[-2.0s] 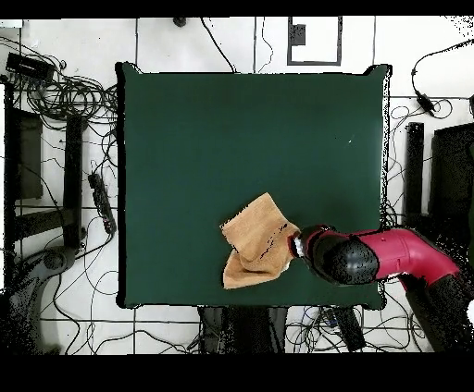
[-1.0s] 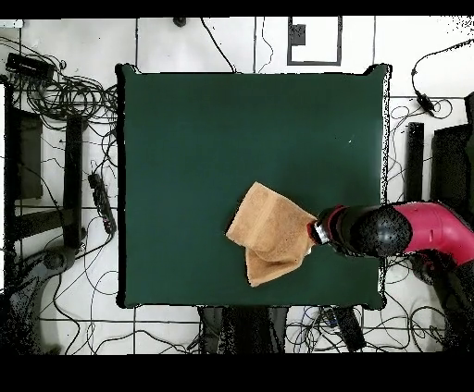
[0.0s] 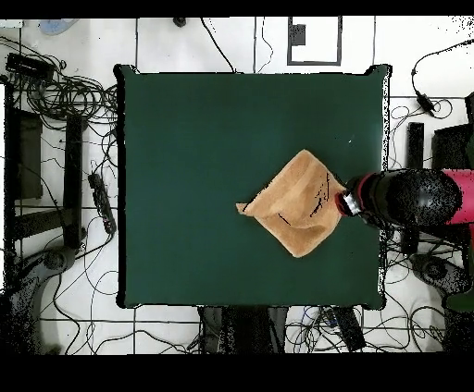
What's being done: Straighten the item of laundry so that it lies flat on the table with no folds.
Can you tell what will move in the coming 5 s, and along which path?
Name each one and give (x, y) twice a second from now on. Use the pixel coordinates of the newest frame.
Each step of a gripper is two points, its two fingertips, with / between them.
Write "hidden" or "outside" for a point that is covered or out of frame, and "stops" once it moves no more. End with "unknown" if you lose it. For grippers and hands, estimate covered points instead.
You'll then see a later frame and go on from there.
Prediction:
orange towel: (295, 205) (298, 195) (298, 193) (304, 188) stops
gripper: (347, 193)/(347, 193) (345, 176)/(345, 176) (338, 168)/(339, 167) (328, 171)/(341, 162) (327, 173)/(340, 164) (327, 182)/(340, 172) (308, 192)/(321, 182) (288, 210)/(302, 202) (282, 217)/(296, 210) (280, 218)/(294, 212) (258, 218)/(273, 213)

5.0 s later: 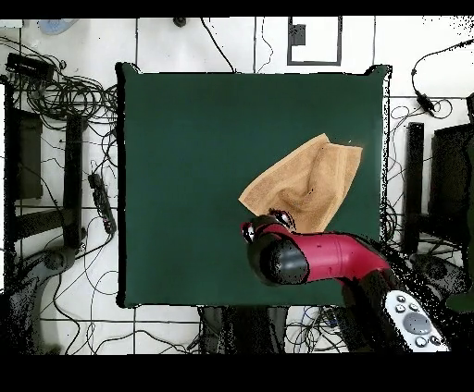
gripper: (260, 218)/(275, 213) (229, 209)/(244, 203) (227, 199)/(241, 194) (258, 189)/(272, 186) (283, 187)/(298, 185) (278, 186)/(293, 184) (259, 180)/(273, 177) (247, 183)/(260, 180) (244, 187)/(257, 184) (244, 187)/(257, 184) (255, 184)/(258, 184)

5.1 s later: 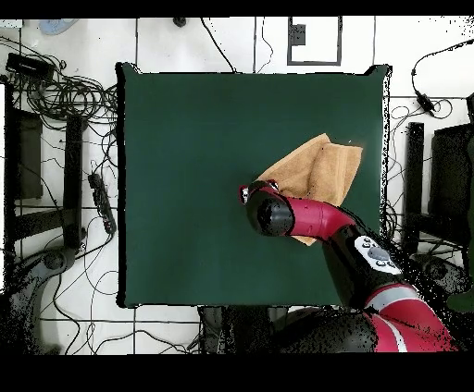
orange towel: (304, 188) (304, 188) (304, 188) (301, 188) (297, 189) (290, 193) (286, 195) stops
gripper: (257, 184)/(257, 184) (257, 184)/(257, 184) (256, 184)/(256, 184) (251, 186)/(251, 186) (248, 189)/(248, 189) (236, 202)/(236, 202) (215, 220)/(215, 220) (207, 231)/(207, 231) (218, 230)/(218, 230) (242, 232)/(242, 232) (261, 234)/(261, 234)

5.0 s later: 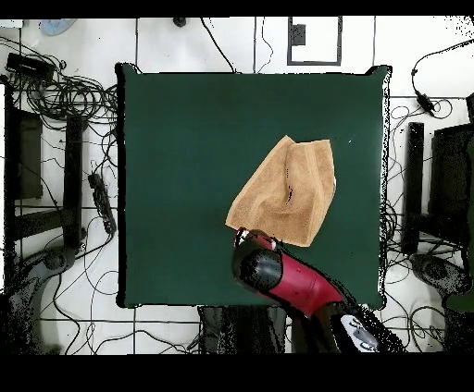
gripper: (261, 234)/(261, 234) (275, 233)/(275, 233) (264, 240)/(264, 240) (245, 242)/(245, 242) (234, 243)/(234, 243) (228, 244)/(228, 244) (226, 243)/(226, 243) (228, 222)/(230, 235) (234, 205)/(236, 218) (243, 202)/(246, 216) (263, 206)/(266, 219)

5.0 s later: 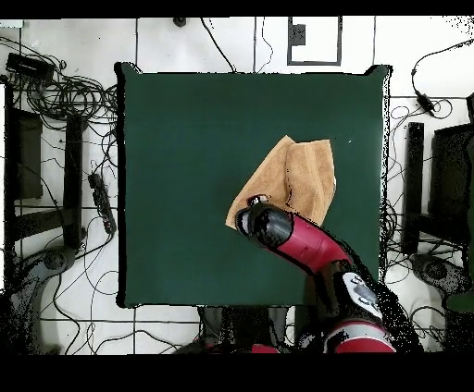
gripper: (263, 206)/(266, 219) (278, 211)/(281, 224) (277, 210)/(280, 223) (277, 210)/(280, 223) (276, 209)/(279, 222) (265, 208)/(269, 221) (257, 213)/(262, 226) (256, 214)/(260, 227) (254, 213)/(258, 225) (254, 212)/(258, 225) (257, 219)/(257, 220)

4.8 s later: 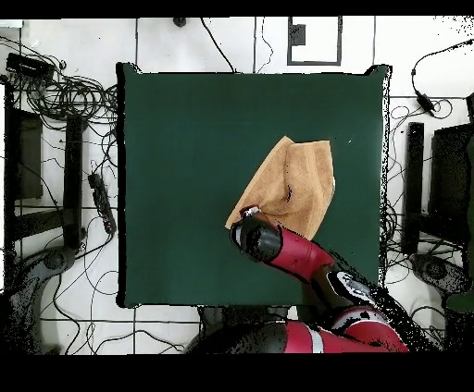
orange towel: (285, 196) (285, 196) (285, 196) (285, 196) (282, 195) (268, 194) (247, 192) (238, 192) (228, 193) (219, 195) (215, 197)
gripper: (256, 218)/(257, 220) (256, 219)/(257, 220) (256, 219)/(256, 219) (256, 219)/(256, 219) (253, 217)/(253, 217) (231, 207)/(231, 208) (205, 202)/(205, 203) (196, 203)/(196, 203) (188, 204)/(187, 205) (177, 209)/(177, 210) (174, 204)/(173, 217)

